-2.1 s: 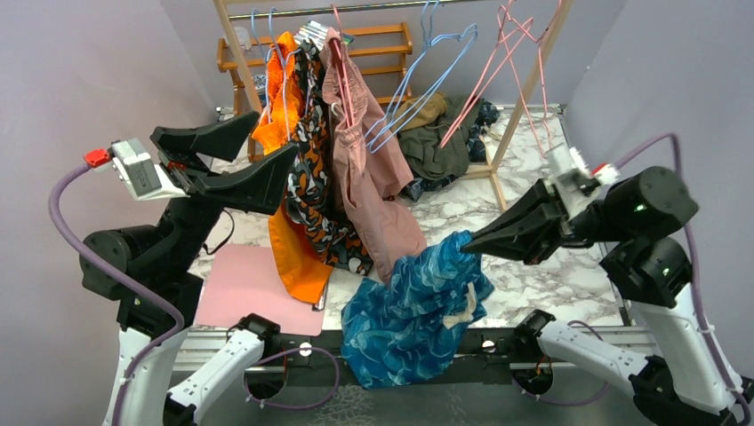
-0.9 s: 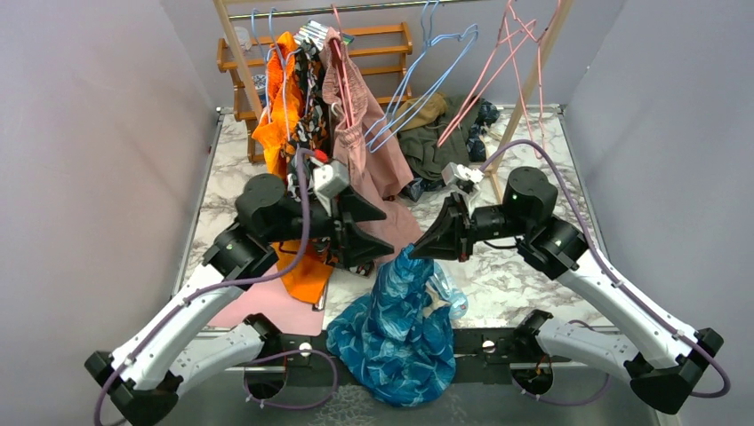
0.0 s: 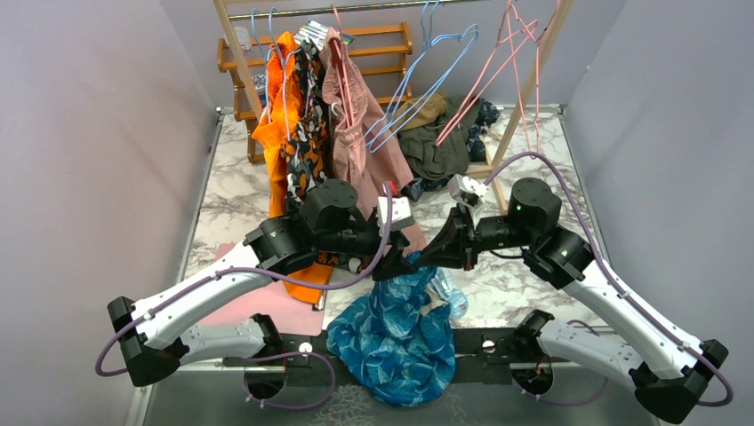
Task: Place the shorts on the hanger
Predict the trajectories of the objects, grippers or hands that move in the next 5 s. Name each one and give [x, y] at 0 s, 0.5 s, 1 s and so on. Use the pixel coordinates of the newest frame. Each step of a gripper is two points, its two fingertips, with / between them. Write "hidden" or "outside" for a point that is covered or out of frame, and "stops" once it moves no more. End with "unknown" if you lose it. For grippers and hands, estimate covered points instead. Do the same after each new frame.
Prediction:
blue patterned shorts: [395, 334] [394, 330] [386, 314] [383, 311] [381, 311] [381, 311] [383, 309] stops
robot's left gripper: [410, 243]/[415, 267] [403, 252]/[403, 252] [367, 235]/[367, 236] [357, 226]/[358, 227] [356, 226]/[357, 226] [355, 226]/[355, 227] [352, 223]/[353, 224] [357, 229]/[357, 229] [359, 239]/[359, 239] stops
robot's right gripper: [416, 261]/[416, 261] [421, 271]/[418, 243] [433, 262]/[442, 232] [428, 262]/[447, 253] [427, 271]/[440, 270] [418, 284]/[422, 284] [424, 278]/[424, 278] [438, 262]/[438, 262] [441, 273]/[453, 274] [432, 286]/[444, 287] [432, 290]/[444, 293]

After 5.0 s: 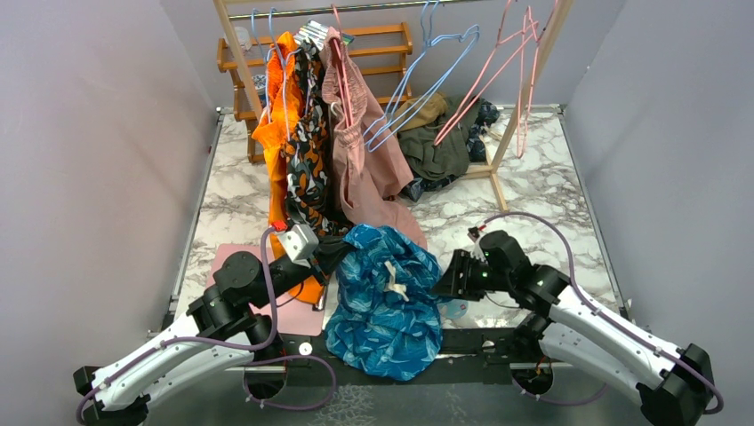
blue patterned shorts: [385, 304] [385, 302] [384, 302] [384, 302] [384, 303] [388, 302] [395, 300] [399, 301] stops
robot's left gripper: [357, 238]/[357, 238] [353, 238]/[353, 238] [351, 238]/[352, 238] [350, 239]/[351, 239] [352, 239]/[352, 239] [349, 238]/[353, 242] [336, 235]/[356, 255] [351, 258]/[371, 266] [325, 275]/[345, 271] [332, 269]/[353, 263] [339, 265]/[358, 258]
robot's right gripper: [432, 290]/[443, 294] [427, 295]/[437, 297] [428, 295]/[439, 302] [428, 283]/[437, 288] [426, 293]/[432, 296] [429, 291]/[430, 291] [442, 251]/[442, 251] [446, 254]/[446, 254] [451, 255]/[452, 255] [455, 266]/[455, 265] [454, 266]/[454, 266]

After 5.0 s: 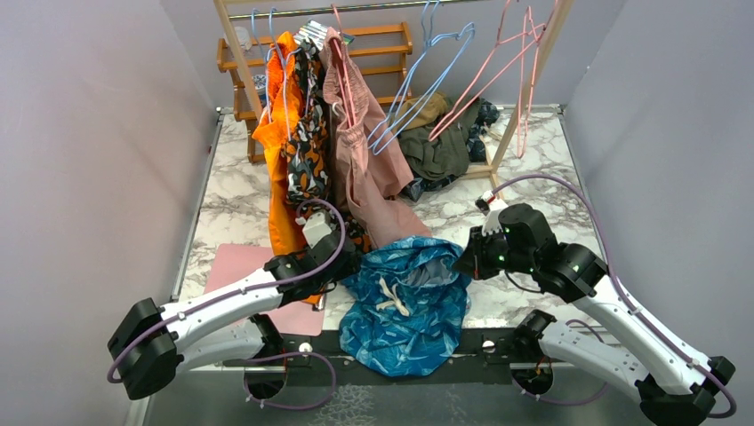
blue patterned shorts: [404, 304] [403, 302] [401, 283] [400, 276] [400, 277] [405, 280] [406, 281] [406, 281] [403, 279] [399, 275] [397, 274]
robot's left gripper: [340, 265]/[358, 259] [346, 259]/[346, 259] [321, 199]/[321, 199] [347, 264]/[347, 264] [341, 267]/[358, 267] [347, 269]/[369, 272] [349, 274]/[374, 280] [352, 277]/[356, 279] [338, 253]/[338, 253] [330, 237]/[330, 237] [330, 237]/[330, 237]
robot's right gripper: [454, 266]/[454, 266] [451, 265]/[451, 265] [448, 204]/[448, 204] [446, 269]/[447, 269] [441, 263]/[452, 261] [442, 259]/[454, 256] [443, 261]/[455, 258] [443, 262]/[455, 258] [435, 270]/[451, 262] [439, 255]/[463, 247] [419, 292]/[426, 272]

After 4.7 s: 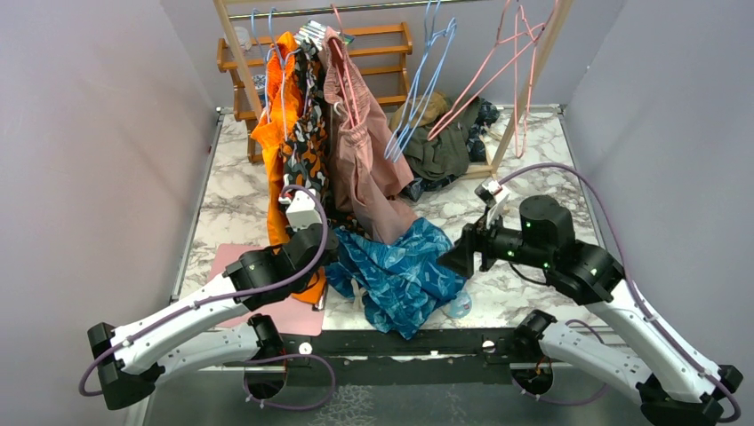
blue patterned shorts: [397, 274] [397, 274] [398, 274] [398, 274] [398, 273] [398, 273] [398, 274] [398, 274] [396, 276] [400, 253] [403, 232]
robot's left gripper: [330, 237]/[330, 237] [331, 237]/[331, 237] [330, 238]/[330, 238] [330, 239]/[330, 239] [329, 238]/[329, 238] [330, 239]/[330, 239] [330, 240]/[330, 240] [331, 240]/[331, 240] [333, 242]/[333, 242] [339, 222]/[339, 222] [281, 168]/[281, 168]
robot's right gripper: [437, 259]/[452, 245] [399, 328]/[405, 303] [397, 346]/[411, 324] [404, 349]/[425, 328] [409, 334]/[429, 320] [400, 337]/[425, 318] [411, 332]/[435, 318] [417, 314]/[432, 307] [433, 284]/[438, 283] [434, 235]/[434, 235] [521, 137]/[521, 137]

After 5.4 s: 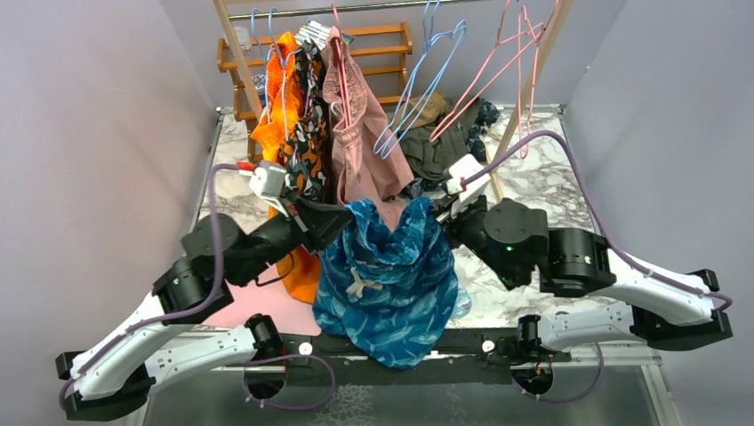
blue patterned shorts: [388, 282] [394, 284] [396, 284] [400, 267] [402, 280] [401, 290] stops
robot's left gripper: [353, 208]/[353, 208] [344, 246]/[344, 246] [336, 225]/[336, 225] [352, 237]/[353, 237] [347, 240]/[347, 240] [350, 255]/[355, 254] [344, 258]/[364, 254] [328, 250]/[360, 248] [339, 226]/[369, 250] [358, 241]/[381, 271] [360, 241]/[383, 271]
robot's right gripper: [432, 199]/[433, 199] [450, 215]/[450, 215] [450, 200]/[450, 200] [444, 207]/[445, 207] [457, 214]/[457, 214] [451, 243]/[456, 242] [442, 249]/[461, 246] [438, 241]/[460, 233] [429, 168]/[451, 155] [468, 130]/[499, 126] [512, 91]/[545, 98]

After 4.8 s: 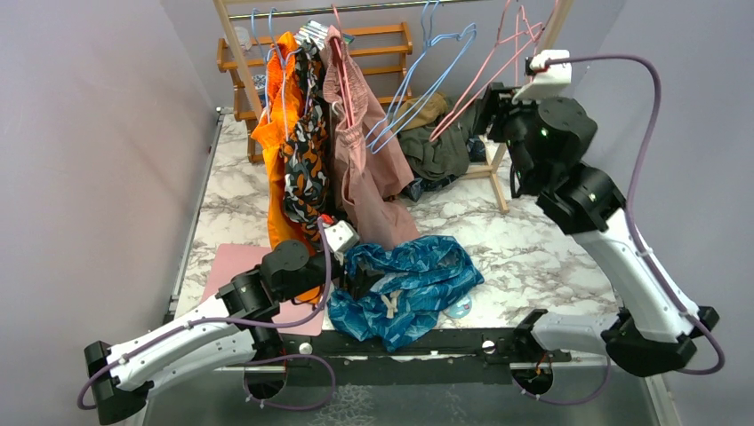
pink wire hanger: [527, 77] [527, 77] [527, 77] [527, 77] [527, 77] [527, 75] [528, 74] [530, 78] [537, 88] [529, 91] [517, 88]
robot's right gripper: [481, 98]/[514, 98] [539, 93]/[571, 104] [536, 74]/[564, 83] [522, 72]/[545, 80] [525, 67]/[536, 71] [527, 67]/[528, 67] [527, 64]/[527, 64] [529, 70]/[530, 70] [535, 79]/[536, 80] [531, 84]/[531, 84] [512, 78]/[512, 78]

